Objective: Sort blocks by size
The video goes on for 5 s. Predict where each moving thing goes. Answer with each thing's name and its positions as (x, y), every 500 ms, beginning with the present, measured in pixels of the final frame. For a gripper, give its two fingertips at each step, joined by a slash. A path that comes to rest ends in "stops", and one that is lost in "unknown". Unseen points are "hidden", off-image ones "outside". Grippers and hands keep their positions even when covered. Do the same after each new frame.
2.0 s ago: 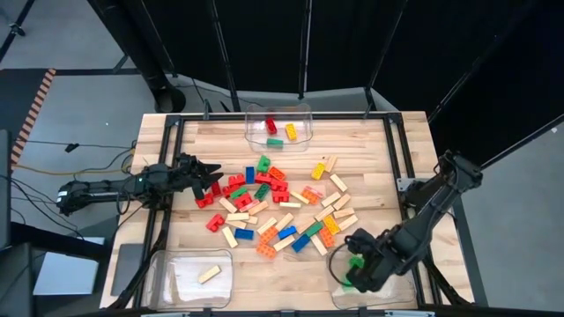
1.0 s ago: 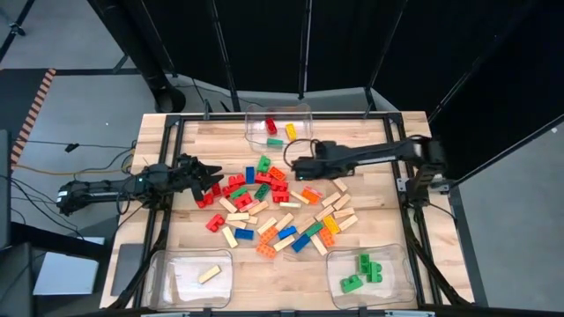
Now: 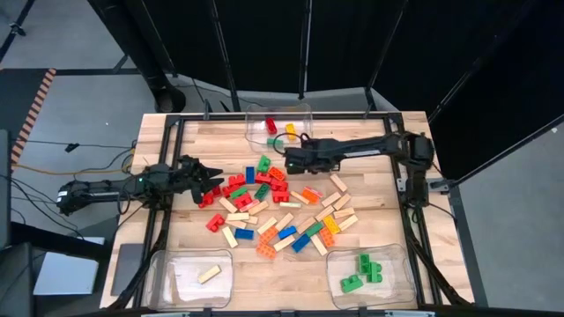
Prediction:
plain wooden block: hidden (330, 164) (330, 164) (330, 164) hidden hidden hidden (214, 259) (214, 263) (218, 264) (219, 264)
robot's right gripper: (304, 166)/(317, 166) (320, 161)/(328, 158) (320, 165)/(329, 163) (319, 166)/(336, 168) (325, 167)/(334, 169) (316, 173)/(321, 173) (261, 217)/(264, 213) (218, 247)/(219, 241) (217, 273)/(217, 260) (257, 241)/(259, 229) (332, 173)/(339, 163)

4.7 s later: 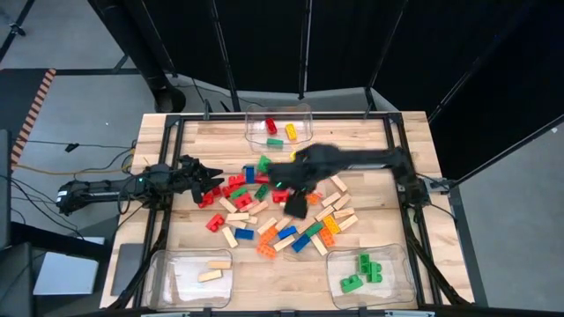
plain wooden block: (338, 182) hidden hidden hidden hidden hidden (215, 263) (221, 274) (226, 282) stops
robot's right gripper: (296, 198)/(299, 185) (336, 177)/(344, 168) (334, 181)/(345, 172) (337, 187)/(345, 181) (317, 179)/(322, 175) (245, 217)/(245, 210) (217, 261)/(214, 254) (217, 274)/(213, 263) (277, 216)/(277, 206) (292, 206)/(292, 196) (292, 207)/(292, 204)

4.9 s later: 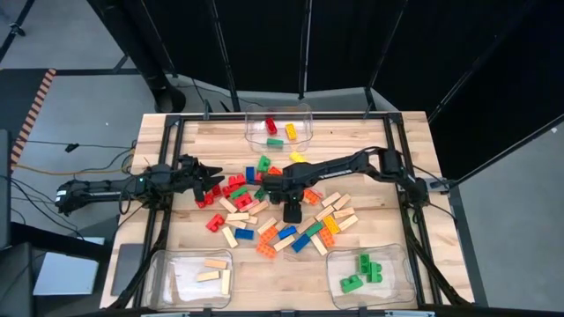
robot's right gripper: (291, 209)/(292, 202) (279, 203)/(280, 200) (225, 237)/(224, 233) (216, 265)/(214, 261) (217, 275)/(213, 266) (267, 207)/(267, 195) (284, 196)/(285, 181) (280, 195)/(282, 183) (283, 188)/(284, 186) (289, 179)/(289, 178) (280, 189)/(287, 176)

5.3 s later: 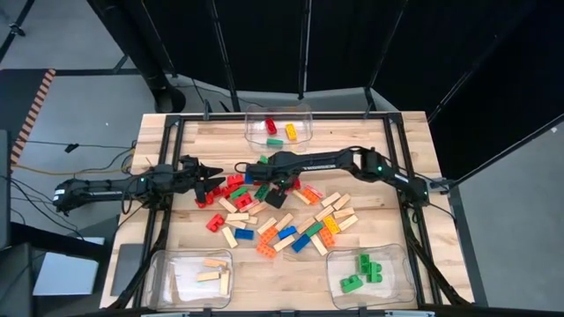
large red block: hidden hidden (278, 183) (278, 183) (279, 183) (289, 195) (308, 225) (326, 256) (347, 271) (352, 269) (352, 269)
robot's right gripper: (283, 197)/(291, 184) (286, 191)/(286, 191) (283, 182)/(285, 179) (272, 185)/(284, 175) (276, 190)/(283, 184) (288, 191)/(295, 183) (350, 262)/(359, 254) (359, 282)/(373, 272) (326, 249)/(339, 234) (313, 186)/(322, 173) (310, 190)/(318, 179)

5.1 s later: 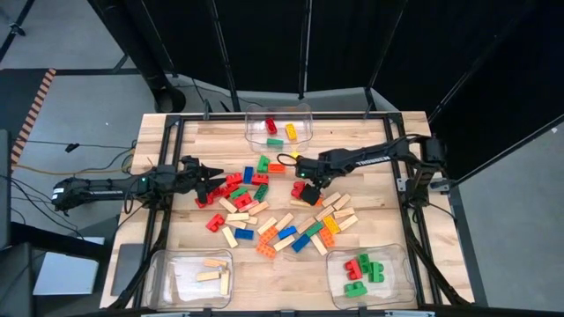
plain wooden block: (217, 267) (217, 267) (217, 267) (217, 267) (212, 273) (207, 278) stops
plain wooden block: (208, 276) (208, 276) (208, 276) (208, 276) (201, 283) (195, 291) stops
wooden block with red print: hidden hidden hidden (214, 257) (218, 266) (221, 275) stops
robot's right gripper: (310, 192)/(318, 181) (314, 191)/(316, 189) (259, 199)/(260, 195) (217, 255)/(216, 251) (216, 270)/(212, 260) (271, 214)/(273, 202) (286, 181)/(294, 170) (284, 192)/(293, 183) (289, 195)/(295, 189) (301, 187)/(308, 180) (352, 253)/(360, 246)

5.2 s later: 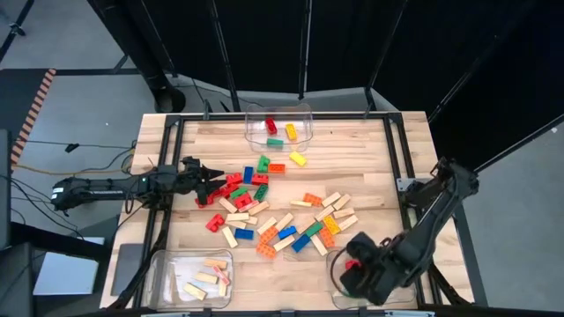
orange brick: (312, 199) (312, 199) (312, 199) (312, 198) (309, 197) (296, 172) (281, 135) stops
robot's right gripper: (354, 273)/(362, 266) (331, 253)/(347, 236) (316, 206)/(321, 189) (315, 206)/(318, 190) (316, 201)/(318, 194) (298, 192)/(301, 185) (284, 128)/(290, 123) (281, 133)/(293, 125) (298, 162)/(307, 156) (291, 167)/(303, 158) (296, 168)/(308, 158)

